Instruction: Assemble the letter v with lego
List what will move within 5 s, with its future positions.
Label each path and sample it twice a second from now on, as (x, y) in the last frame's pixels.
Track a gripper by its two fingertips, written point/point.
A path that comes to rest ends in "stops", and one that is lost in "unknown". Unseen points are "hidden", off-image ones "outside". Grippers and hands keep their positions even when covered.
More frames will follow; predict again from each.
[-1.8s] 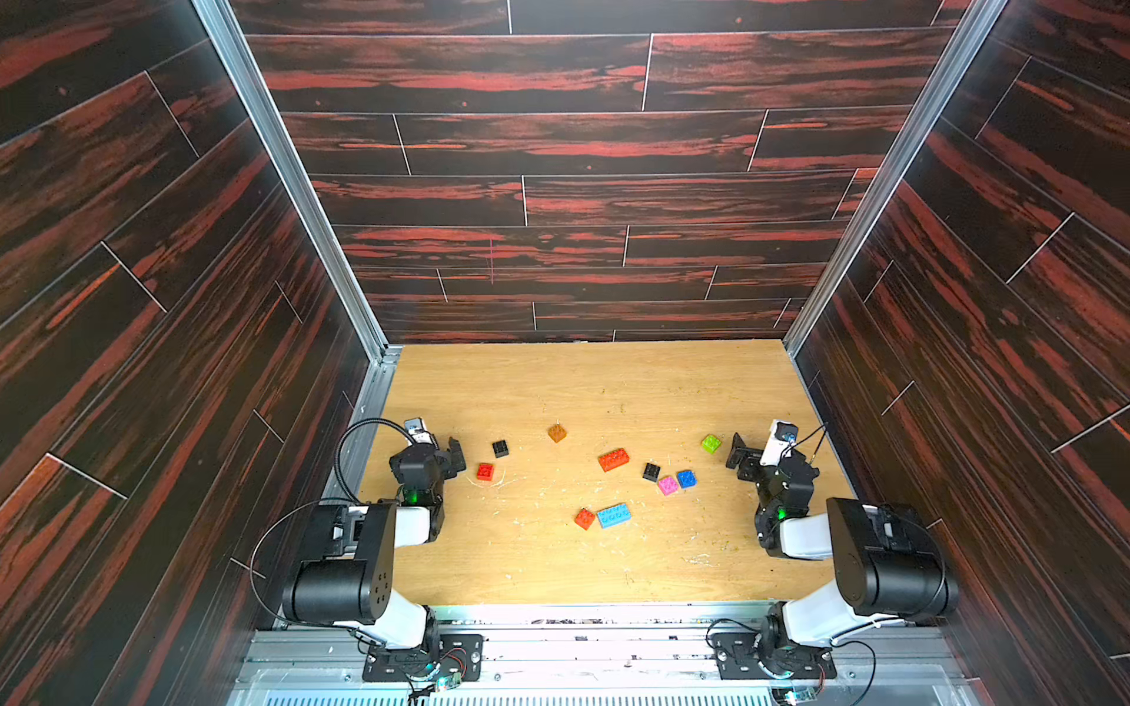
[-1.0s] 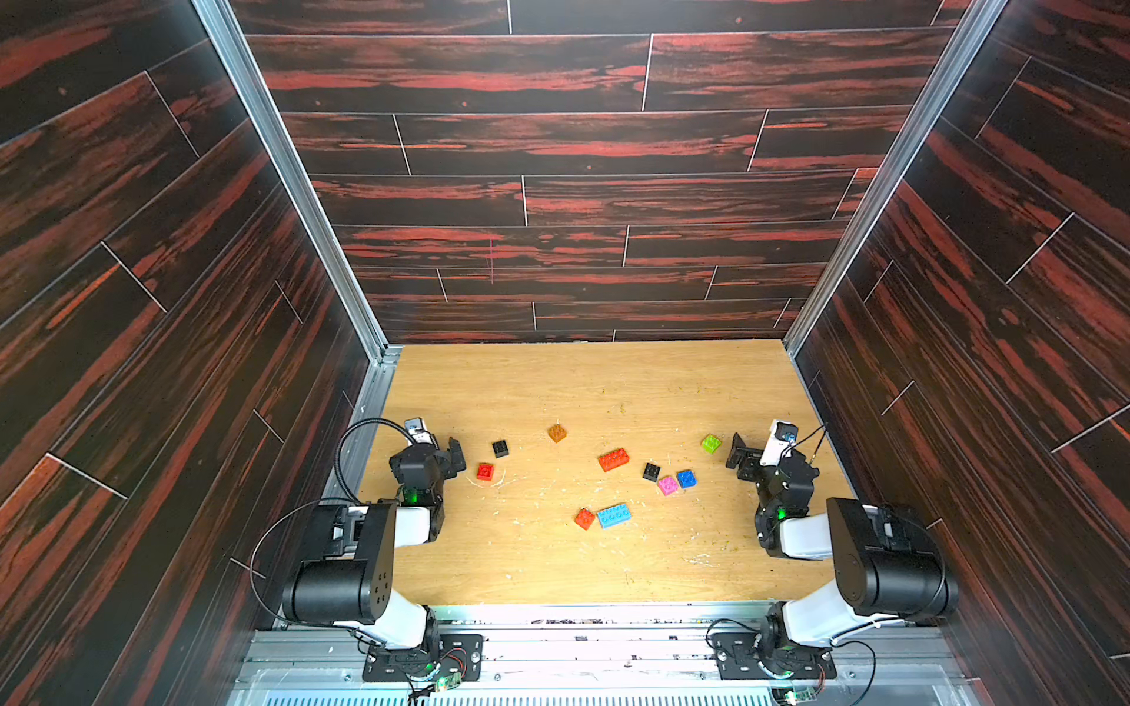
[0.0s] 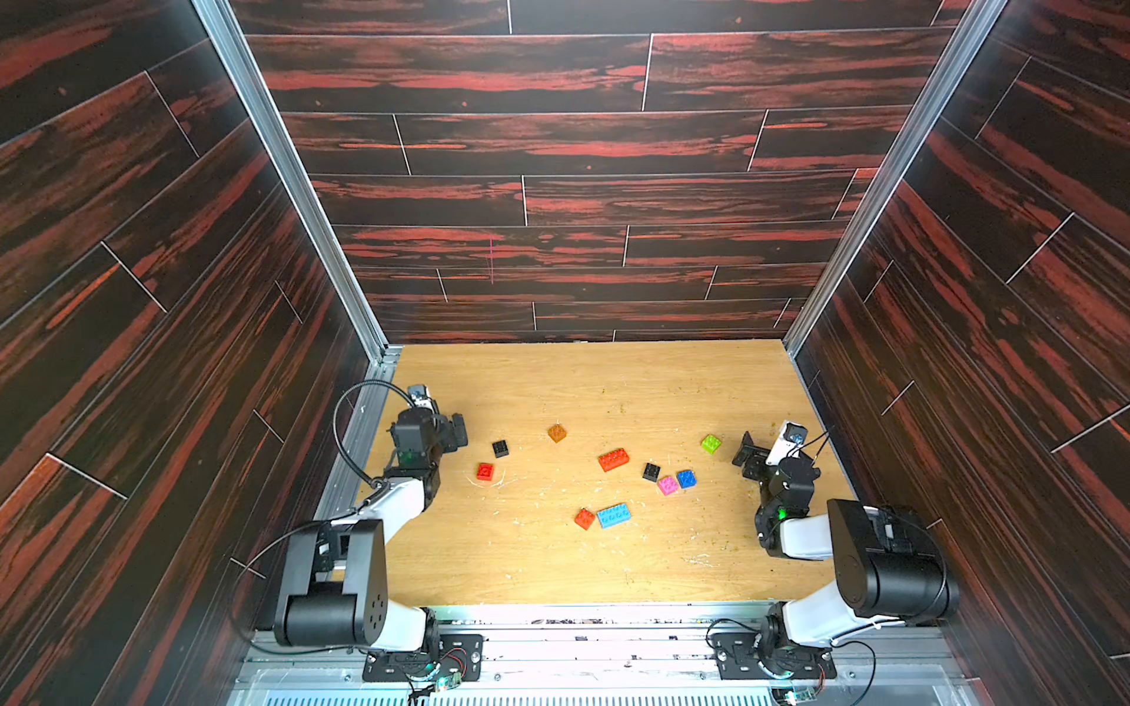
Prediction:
robot's left gripper: (413, 423)/(456, 416) (478, 402)/(518, 405) (547, 419)/(583, 435) (590, 433)/(615, 457) (606, 451)/(623, 473) (606, 455)/(619, 473) (611, 455)/(619, 466) (589, 436)/(598, 446) (543, 409)/(553, 417) (530, 415)/(539, 424) (536, 430)/(545, 439)
robot's right gripper: (745, 434)/(788, 445) (731, 416)/(777, 422) (666, 411)/(706, 406) (657, 442)/(693, 440) (659, 448)/(694, 448) (659, 449)/(695, 450) (659, 449)/(694, 450) (649, 454)/(683, 453) (635, 459)/(668, 454) stops

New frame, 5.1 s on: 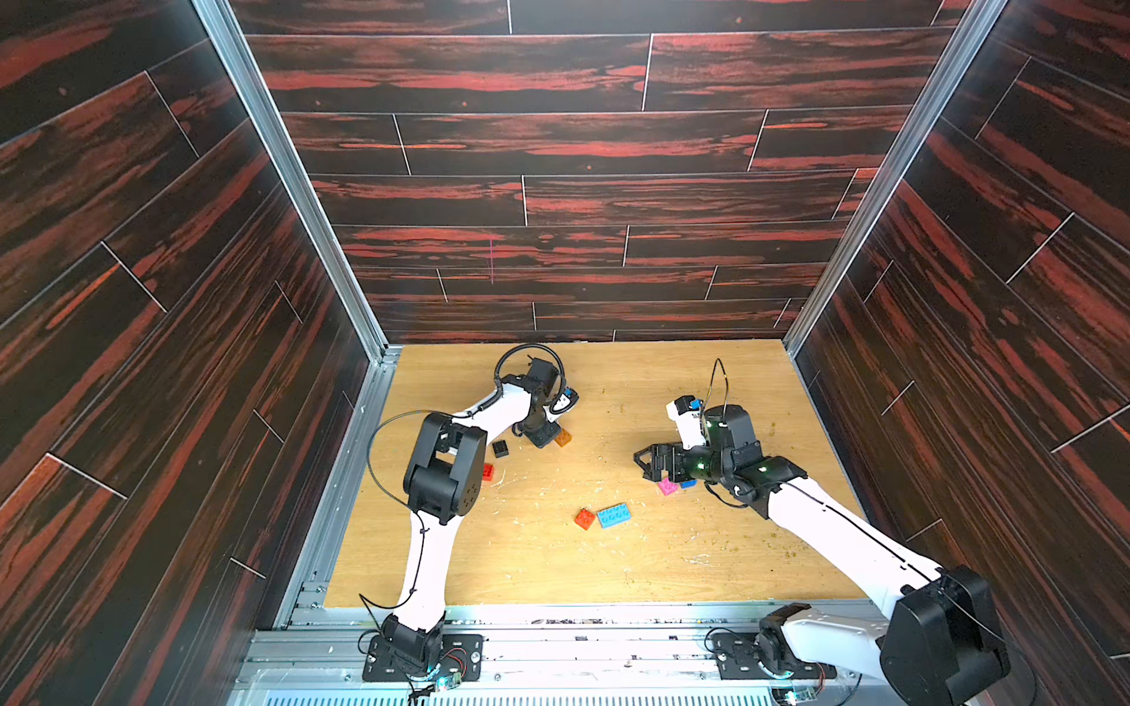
robot's left gripper: (541, 433)/(550, 442) (542, 433)/(551, 442) (535, 427)/(548, 439) (505, 415)/(536, 427) (469, 436)/(507, 444) (450, 463)/(491, 459) (407, 488)/(448, 461) (397, 496)/(430, 460) stops
robot's right gripper: (634, 458)/(667, 453) (633, 457)/(666, 453) (632, 458)/(664, 454) (617, 463)/(647, 457) (600, 468)/(629, 458) (573, 470)/(601, 457) (529, 474)/(556, 454) (491, 486)/(510, 456) (478, 490)/(492, 461) stops

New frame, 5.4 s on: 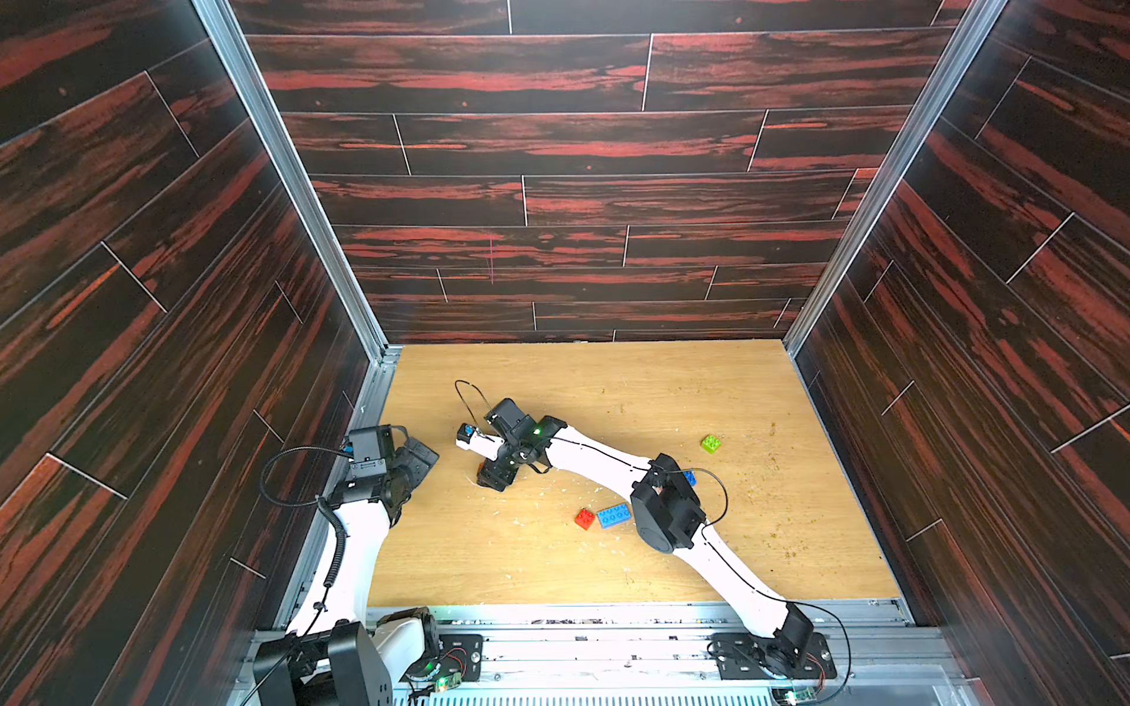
small red lego brick: hidden (484, 471) (482, 473) (510, 445) (538, 425) (564, 415) (578, 408) stops
robot's left gripper: (399, 491)/(427, 453) (399, 491)/(427, 453) (400, 491)/(428, 453) (416, 481)/(447, 449) (475, 452)/(511, 441) (520, 436)/(555, 447) (555, 406)/(586, 429) (566, 400)/(592, 422) (572, 402)/(593, 421) (575, 407)/(591, 424) (576, 411)/(588, 424)
robot's right gripper: (479, 483)/(492, 458) (482, 484)/(492, 463) (482, 481)/(488, 470) (496, 464)/(502, 456) (533, 431)/(541, 428) (566, 413)/(571, 416) (579, 414)/(582, 419) (579, 410)/(580, 416) (578, 411)/(578, 418) stops

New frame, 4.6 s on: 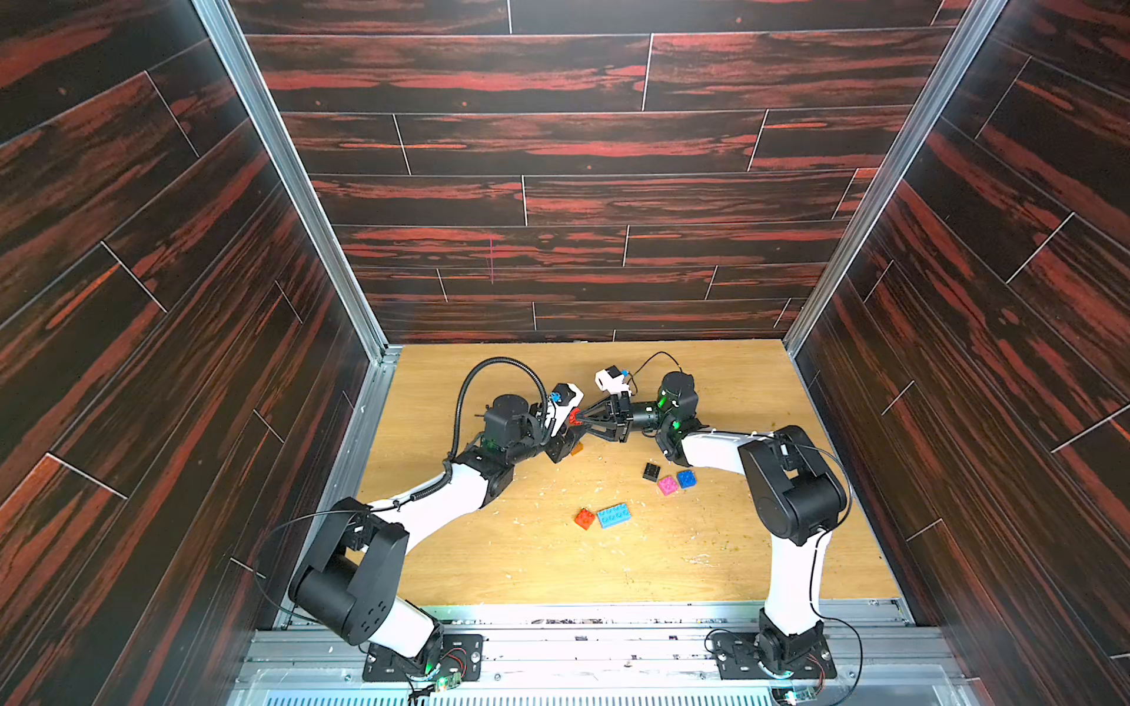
robot's left gripper: (576, 408)/(590, 424) (577, 411)/(588, 423) (577, 409)/(587, 420) (561, 402)/(573, 413) (532, 404)/(546, 411) (515, 441)/(528, 447) (515, 487)/(528, 492) (524, 490)/(537, 495) (527, 483)/(541, 487) stops
robot's right gripper: (576, 418)/(576, 425) (576, 417)/(575, 425) (575, 413)/(573, 423) (572, 401)/(574, 417) (593, 415)/(615, 421) (601, 455)/(631, 448) (606, 465)/(639, 455) stops

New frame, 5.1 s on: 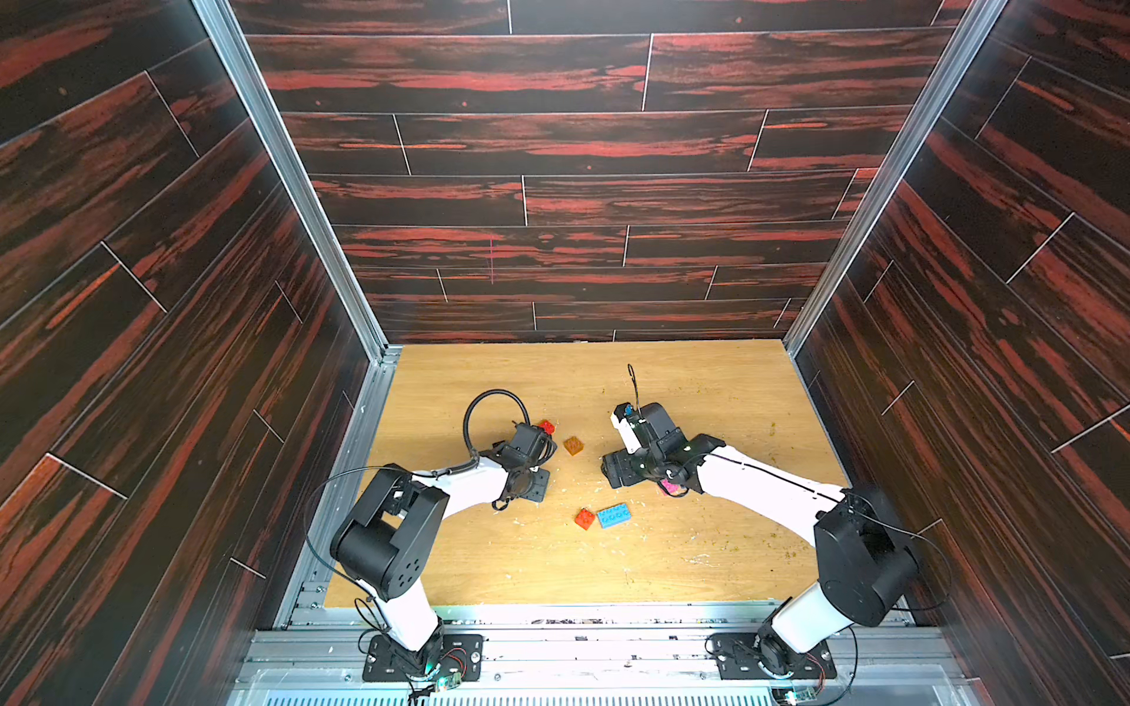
robot's left gripper: (524, 482)/(540, 486) (524, 483)/(539, 487) (524, 479)/(538, 483) (494, 432)/(508, 434) (481, 436)/(493, 443) (490, 434)/(501, 441) (491, 434)/(502, 442) (490, 437)/(500, 445) (488, 440)/(498, 448) (492, 444)/(502, 452) (502, 450)/(512, 458)

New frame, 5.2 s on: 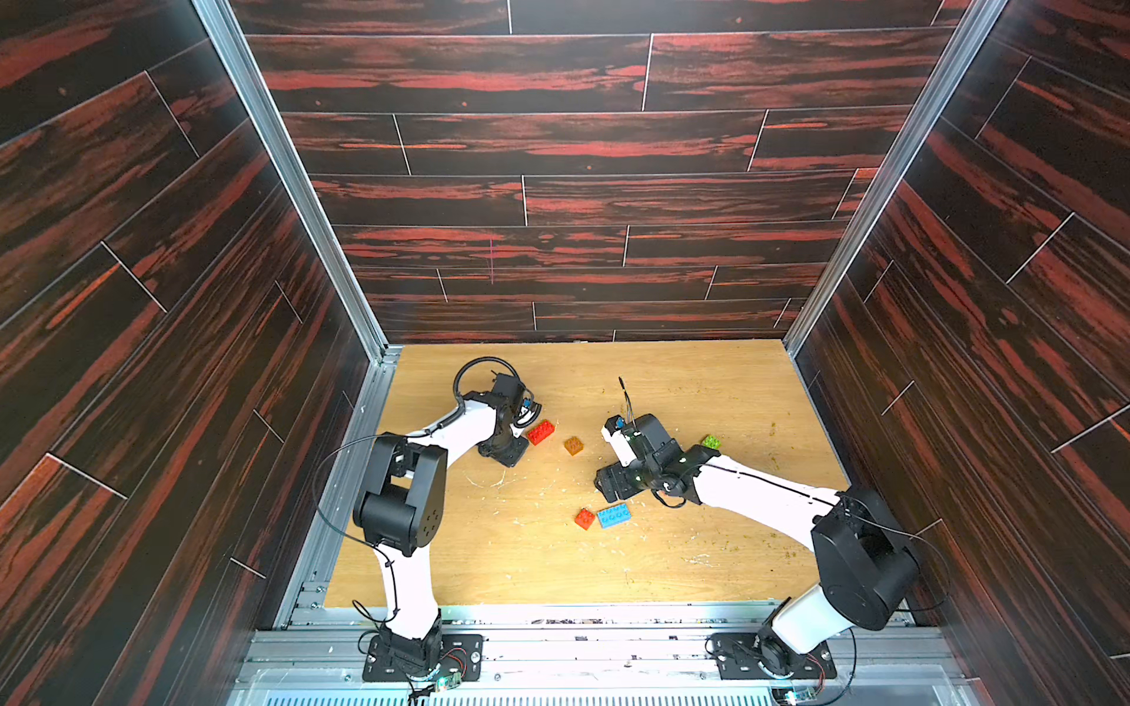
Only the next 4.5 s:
robot's left gripper: (502, 453)/(513, 460) (497, 434)/(510, 439) (494, 448)/(506, 453) (494, 454)/(506, 460) (494, 454)/(507, 459) (486, 447)/(499, 452) (489, 453)/(501, 458) (490, 451)/(502, 456) (512, 457)/(524, 463) (530, 476)/(541, 484)
robot's right gripper: (595, 484)/(626, 470) (594, 485)/(625, 470) (570, 498)/(601, 477) (561, 494)/(591, 473) (561, 494)/(591, 473) (559, 496)/(588, 476) (558, 497)/(588, 476) (558, 499)/(588, 478) (565, 493)/(598, 475) (579, 489)/(613, 476)

